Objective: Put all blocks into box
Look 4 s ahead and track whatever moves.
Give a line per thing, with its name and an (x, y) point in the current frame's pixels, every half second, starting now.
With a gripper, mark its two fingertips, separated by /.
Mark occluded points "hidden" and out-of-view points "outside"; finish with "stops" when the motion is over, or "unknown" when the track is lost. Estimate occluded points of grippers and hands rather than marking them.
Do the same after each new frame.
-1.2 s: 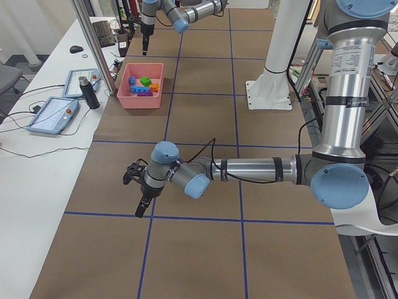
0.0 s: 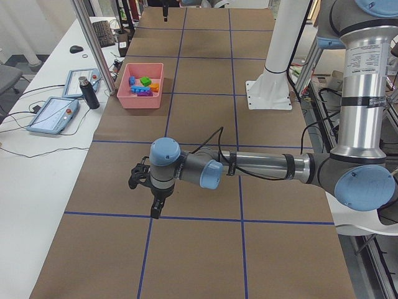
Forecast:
robot's left gripper: (160, 215)/(168, 194) (176, 225)/(182, 203) (177, 226)/(184, 205) (177, 226)/(183, 204) (177, 226)/(184, 204) (177, 226)/(184, 204) (178, 226)/(184, 204) (178, 224)/(184, 202) (177, 221)/(184, 199)
robot's right gripper: (171, 22)/(172, 16) (185, 16)/(186, 12) (192, 10)/(195, 7) (199, 4)/(200, 1) outside stops

